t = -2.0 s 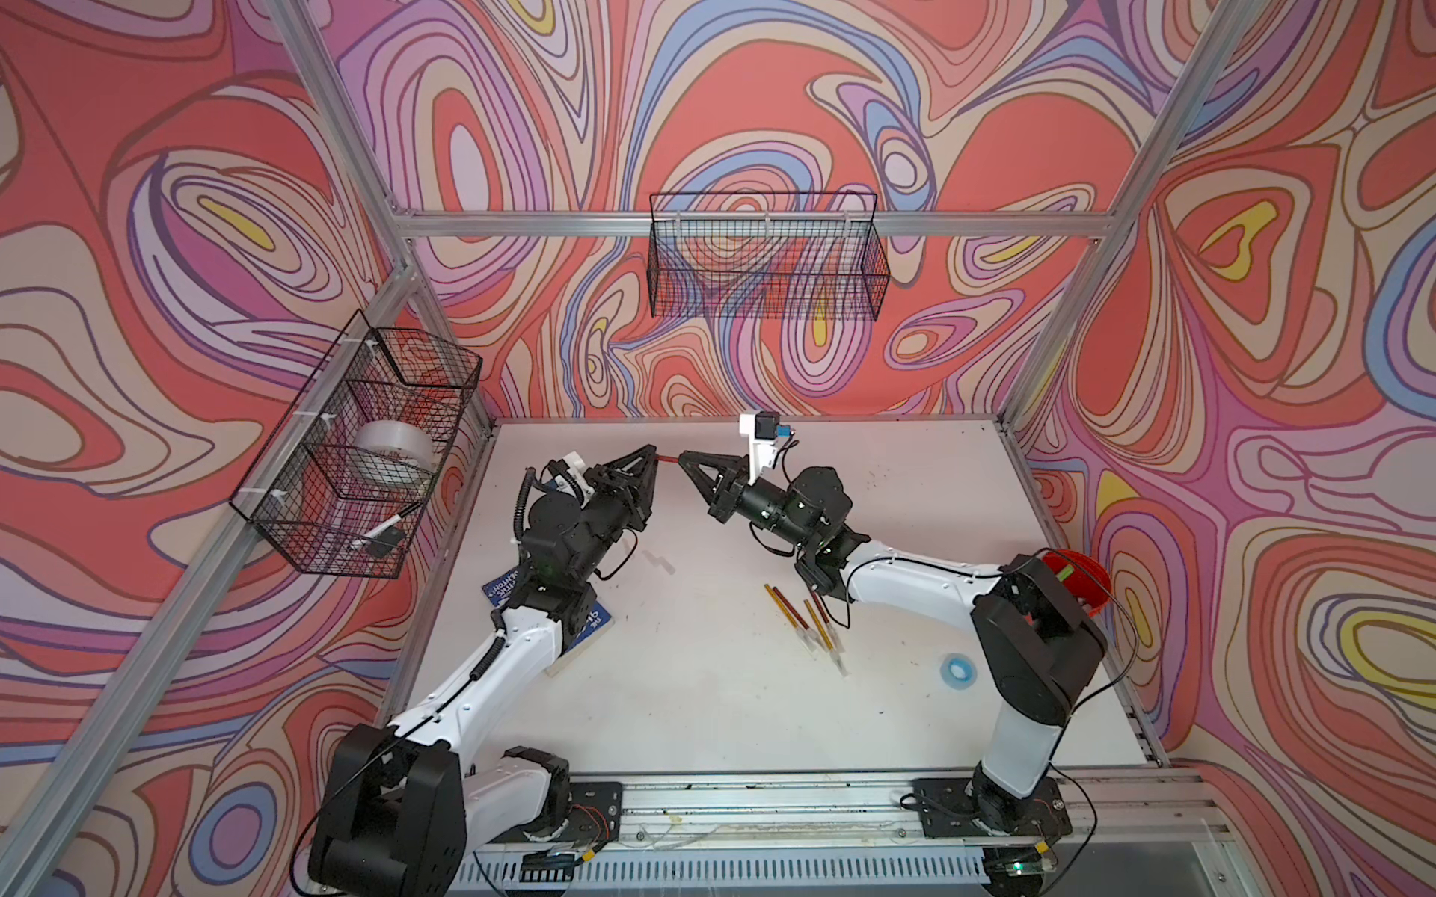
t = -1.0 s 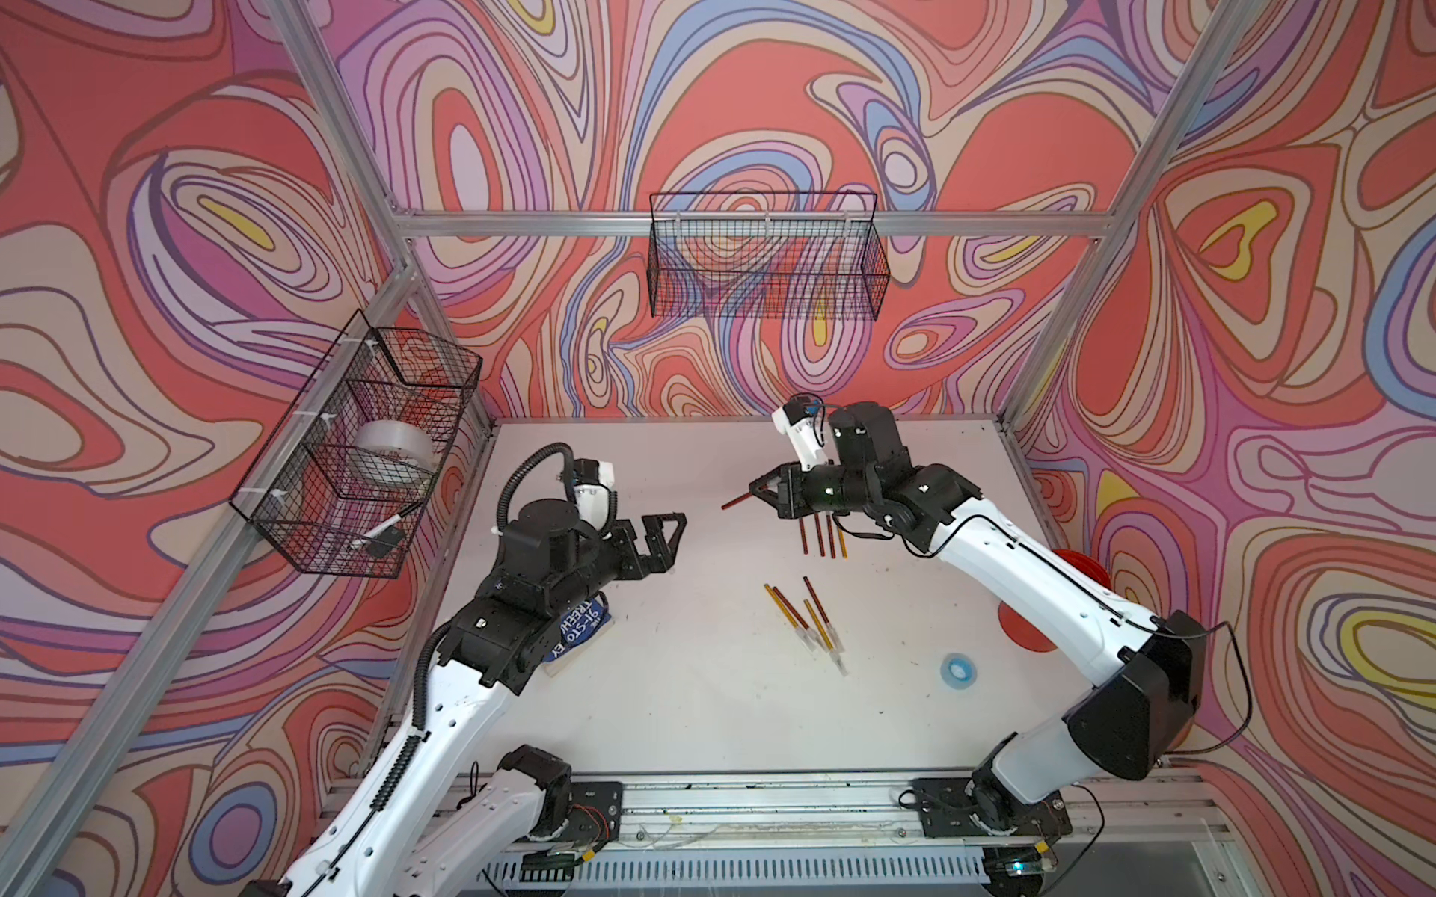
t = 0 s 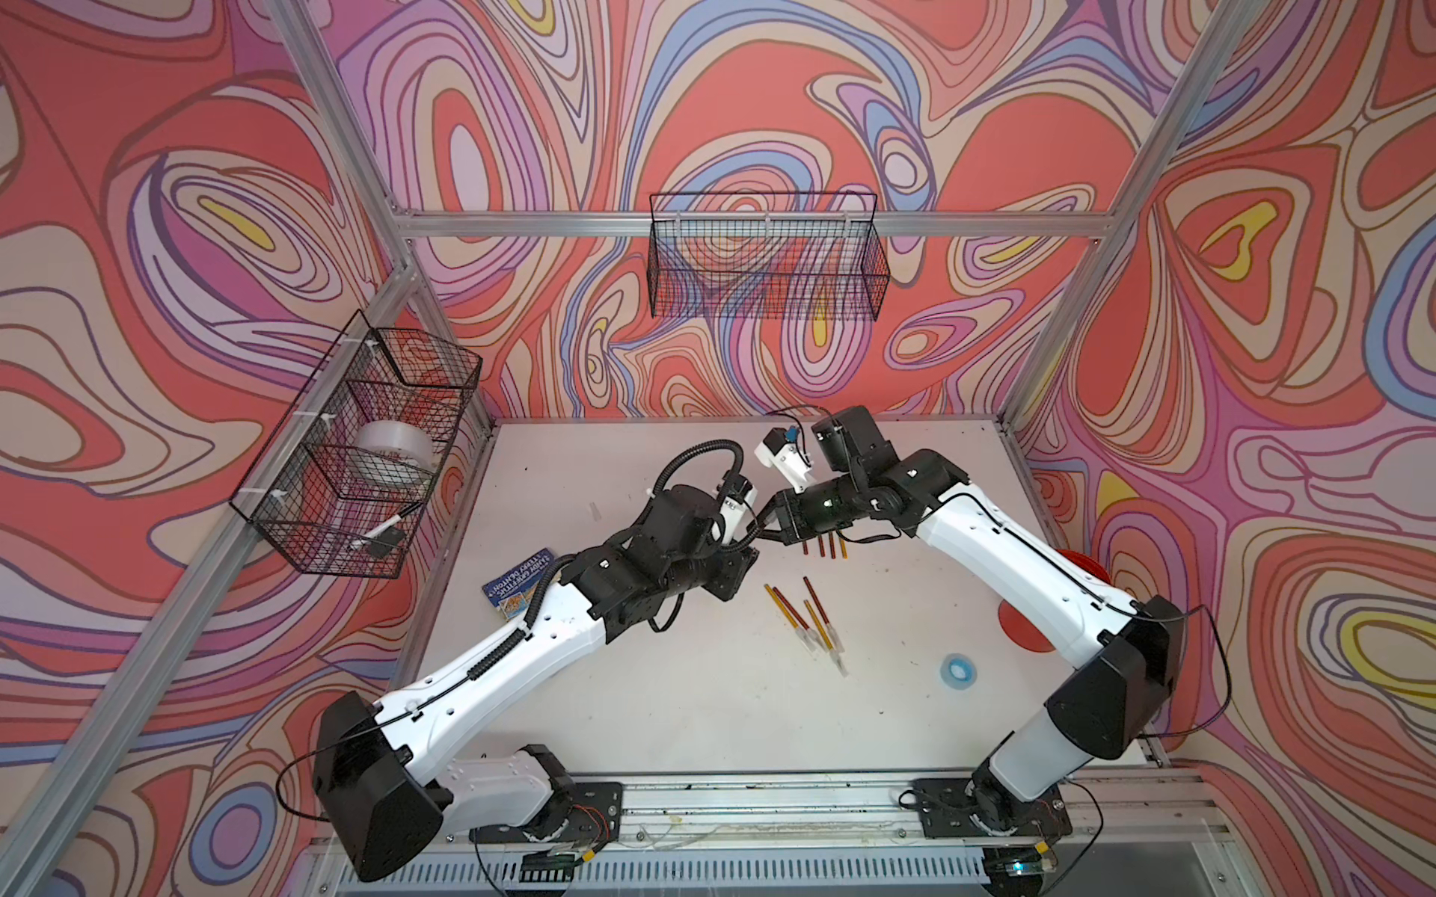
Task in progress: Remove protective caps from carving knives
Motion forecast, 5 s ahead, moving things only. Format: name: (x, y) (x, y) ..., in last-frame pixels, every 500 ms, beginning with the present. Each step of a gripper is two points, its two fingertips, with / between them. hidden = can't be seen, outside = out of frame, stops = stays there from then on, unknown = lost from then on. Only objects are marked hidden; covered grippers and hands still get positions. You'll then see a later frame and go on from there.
red carving knife: (754, 529) (756, 529) (758, 529) (760, 524) (762, 515) (764, 515) (767, 520) (765, 525) (757, 539) (696, 528) (670, 523)
robot's left gripper: (734, 540)/(758, 555) (745, 545)/(753, 551) (749, 551)/(755, 555) (756, 552)/(759, 554) (757, 554)/(759, 555) (757, 554)/(759, 556) (758, 556)/(760, 558) (759, 545)/(761, 546) (750, 565)/(753, 566) (675, 537)/(678, 537) (666, 535)/(668, 535)
robot's right gripper: (750, 531)/(752, 530) (749, 534)/(751, 534) (751, 538)/(754, 538) (740, 531)/(754, 529) (754, 496)/(771, 494) (760, 496)/(772, 494) (768, 505)/(771, 504) (772, 479)/(774, 479) (785, 443)/(787, 443) (756, 500)/(758, 500) (685, 550)/(687, 550)

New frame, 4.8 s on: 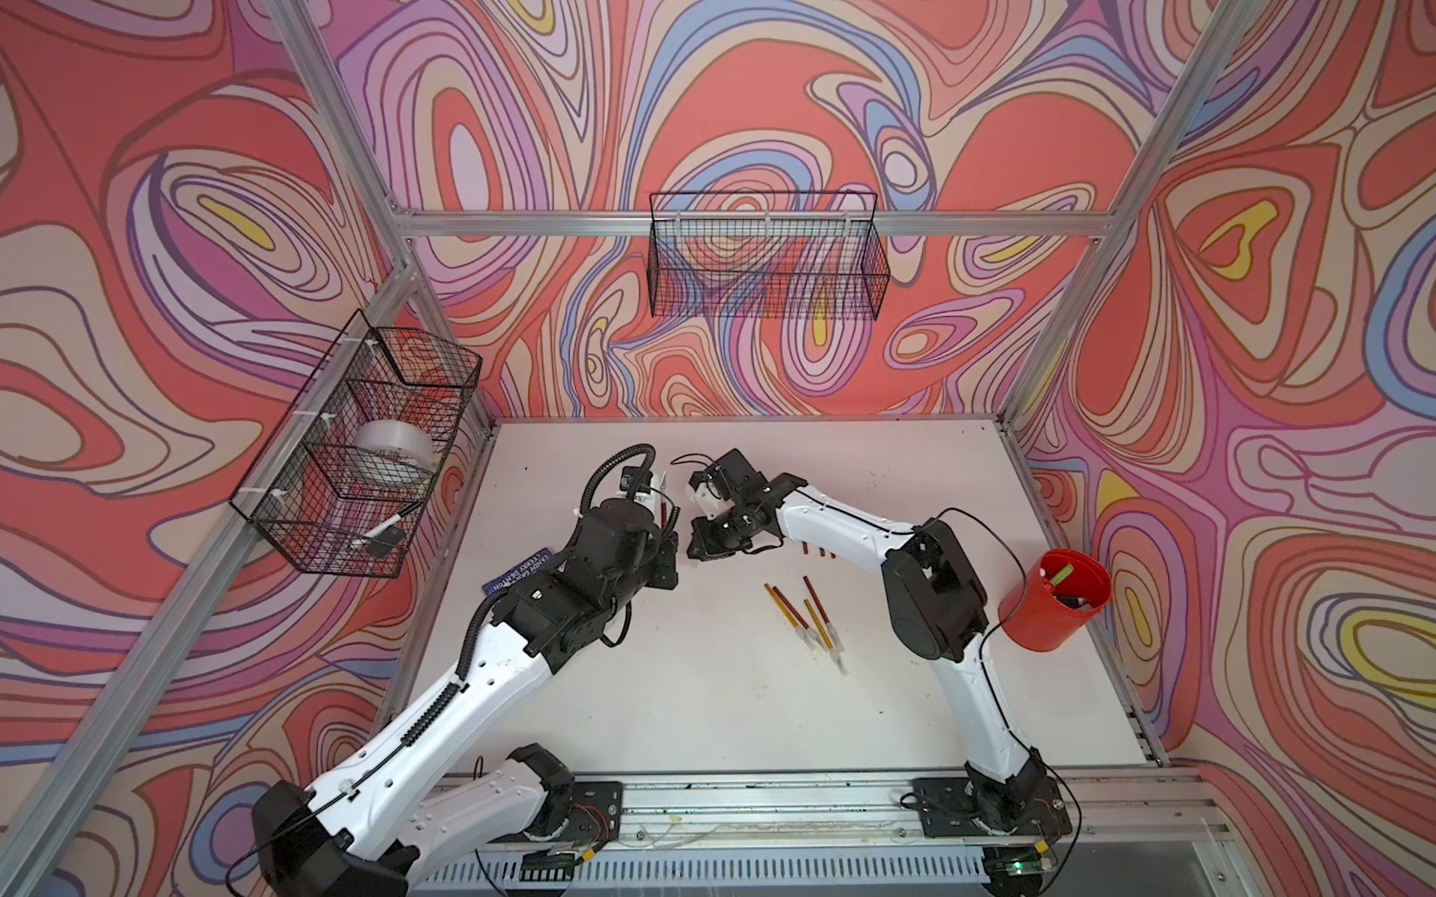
red carving knife: (671, 523) (669, 523) (672, 523) (678, 523) (720, 514) (767, 527) (781, 530) stops
robot's left gripper: (666, 533)/(668, 534) (666, 536)/(669, 536) (668, 537)/(671, 538) (671, 538)/(674, 538) (714, 542)/(717, 542) (768, 525)/(770, 524) (791, 528)/(794, 528) stops
robot's right gripper: (692, 553)/(694, 553) (676, 548)/(678, 548) (666, 559)/(679, 557) (690, 538)/(703, 537) (796, 503)/(811, 505) (842, 528)/(859, 530) (853, 533)/(871, 535) (856, 535)/(875, 537) stops

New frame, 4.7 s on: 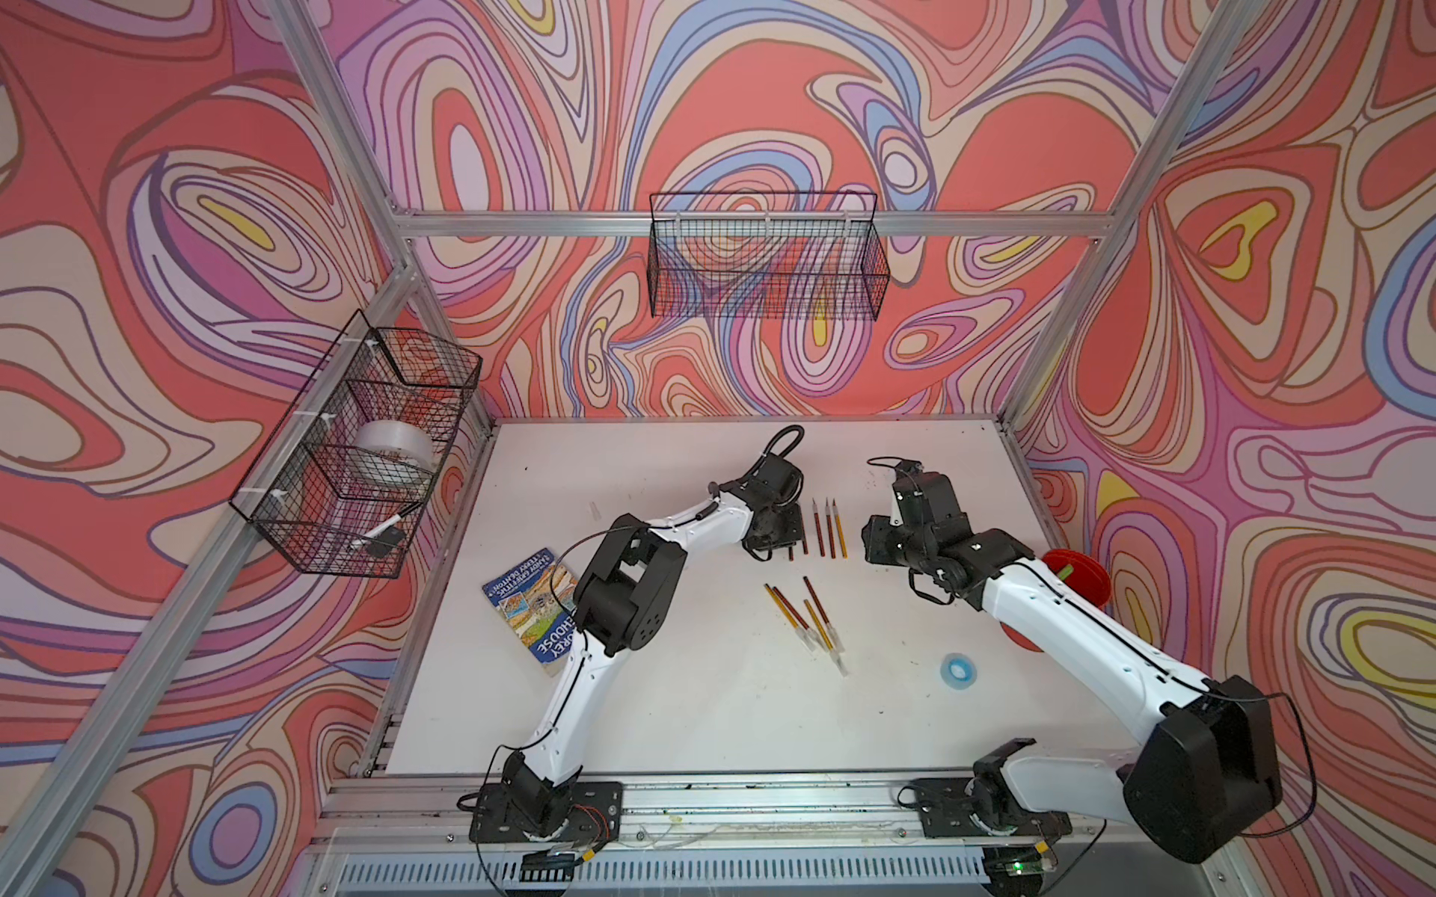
red carving knife: (821, 610) (821, 610) (821, 610) (821, 610) (821, 610) (821, 610) (823, 612) (822, 605) (790, 618) (738, 650) (734, 648)
robot's left gripper: (789, 538)/(796, 537) (787, 536)/(796, 534) (773, 500)/(783, 498) (689, 514)/(738, 501) (671, 526)/(722, 511) (669, 526)/(719, 511) (668, 530)/(718, 515) (666, 534)/(717, 518) (645, 542)/(696, 525) (605, 565)/(659, 543) (600, 578)/(654, 556)
robot's right gripper: (864, 533)/(884, 535) (865, 534)/(886, 537) (857, 546)/(877, 548) (825, 600)/(842, 599) (811, 598)/(824, 597) (814, 597)/(821, 596) (815, 597)/(818, 596) (819, 587)/(822, 587) (767, 601)/(770, 601) (730, 635)/(733, 634) (727, 626)/(740, 625)

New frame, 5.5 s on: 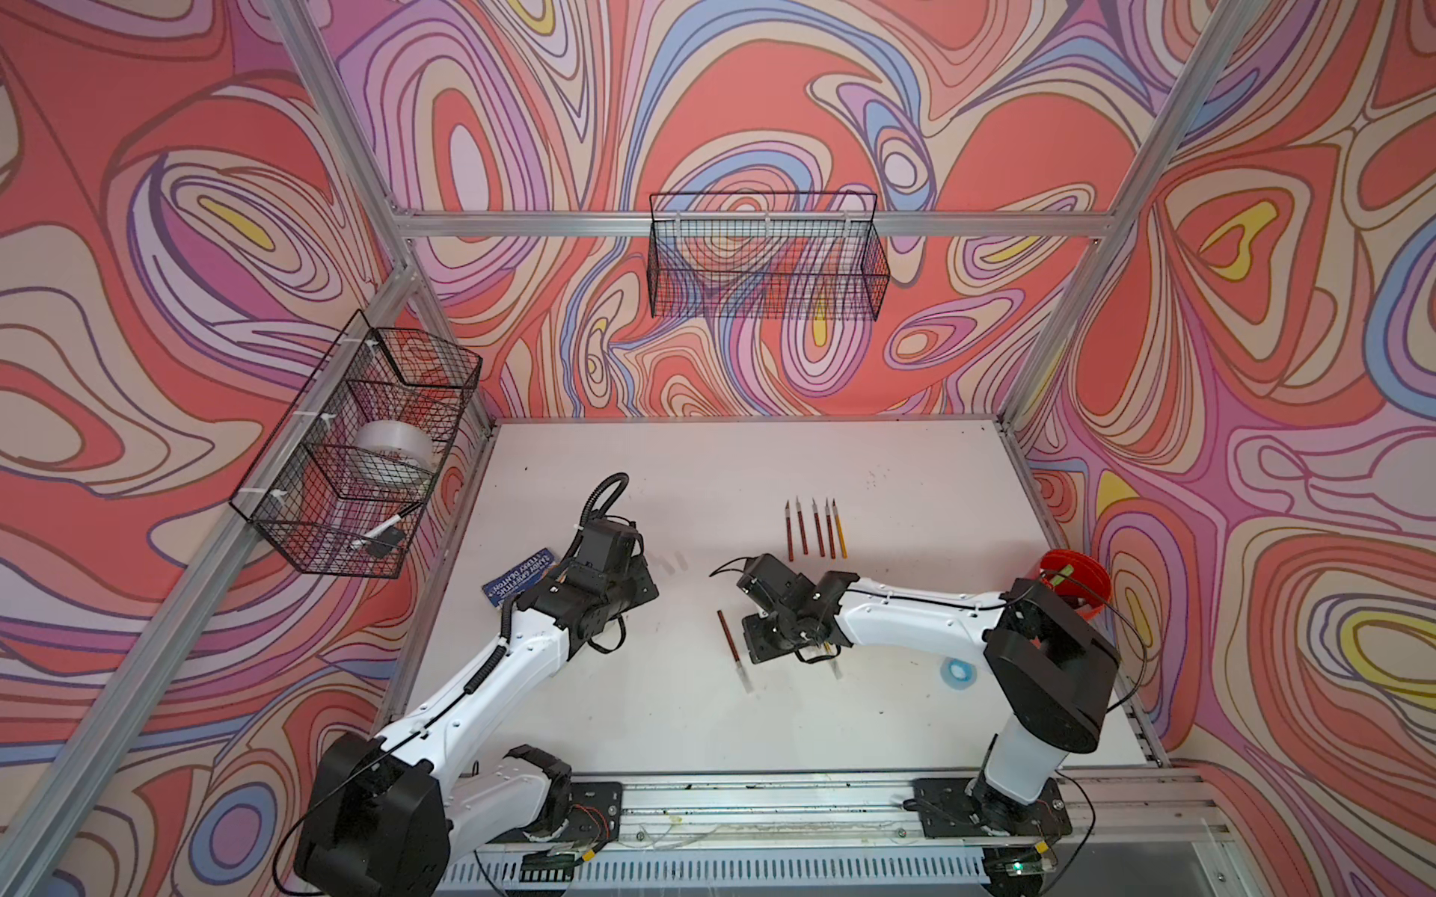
red carving knife: (734, 648) hidden (678, 662) (654, 647) (644, 644) (644, 644) (644, 644) (674, 638) stops
robot's left gripper: (637, 579)/(642, 577) (638, 576)/(642, 575) (634, 571)/(636, 570) (630, 638)/(630, 638) (626, 657)/(626, 657) (624, 648)/(625, 648) (629, 671)/(630, 671) (638, 660)/(638, 660) (639, 656)/(640, 656) (643, 643)/(644, 642) (643, 638)/(643, 637)
robot's right gripper: (756, 642)/(757, 642) (746, 678)/(747, 678) (705, 688)/(705, 688) (671, 608)/(671, 608) (647, 608)/(647, 608) (656, 605)/(657, 605) (658, 605)/(658, 605) (673, 612)/(673, 612) (694, 622)/(694, 622) stops

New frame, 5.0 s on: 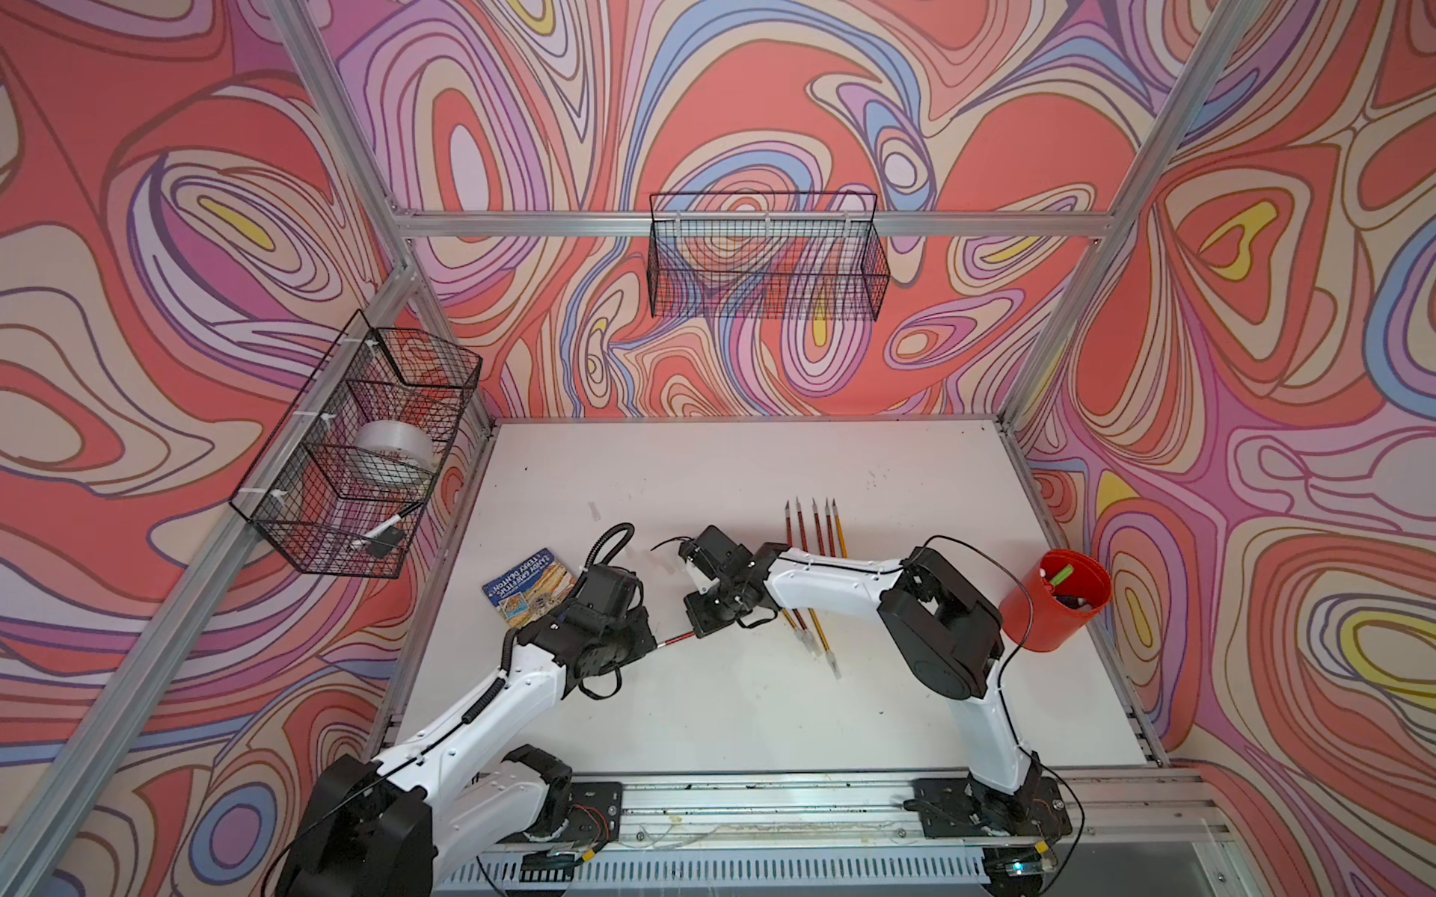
robot's left gripper: (643, 638)/(643, 637) (641, 664)/(641, 664) (650, 646)/(651, 645) (656, 636)/(656, 636) (647, 626)/(648, 626) (619, 625)/(619, 625) (608, 637)/(615, 633) (607, 640)/(614, 636) (606, 641)/(614, 635) (585, 649)/(628, 619) (584, 650)/(628, 619)
robot's right gripper: (695, 622)/(696, 622) (696, 622)/(697, 622) (708, 631)/(708, 631) (715, 639)/(716, 639) (697, 621)/(707, 615) (684, 640)/(695, 629) (680, 639)/(687, 631) (676, 636)/(678, 634) stops

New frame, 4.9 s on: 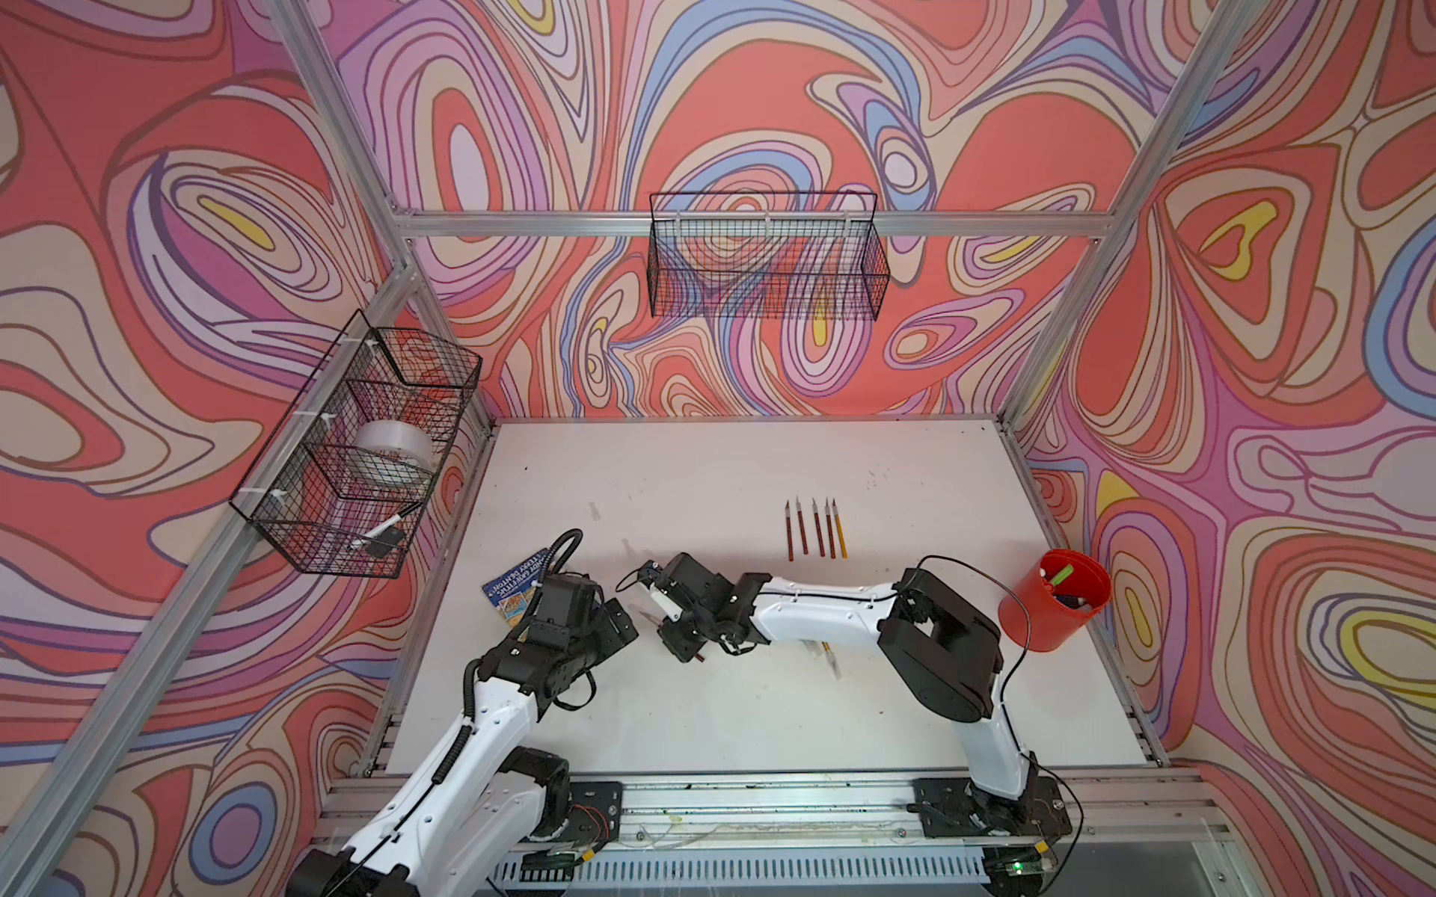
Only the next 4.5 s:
red carving knife: (684, 641) (684, 641) (682, 635) (672, 628) (663, 620) (657, 614) (657, 608) (655, 598) (666, 586) (674, 583)
robot's left gripper: (584, 650)/(628, 619) (584, 651)/(628, 620) (582, 651)/(626, 620) (581, 652)/(625, 620) (579, 654)/(623, 622) (578, 657)/(621, 625) (575, 656)/(619, 623) (569, 659)/(615, 624) (568, 627)/(610, 588) (617, 600)/(640, 560)
robot's right gripper: (667, 634)/(669, 632) (667, 636)/(669, 634) (668, 627)/(670, 626) (662, 619)/(664, 618) (647, 614)/(649, 612) (643, 608)/(644, 606) (646, 603)/(648, 601) (644, 596)/(646, 594) (653, 580)/(655, 579) (667, 582)/(668, 581)

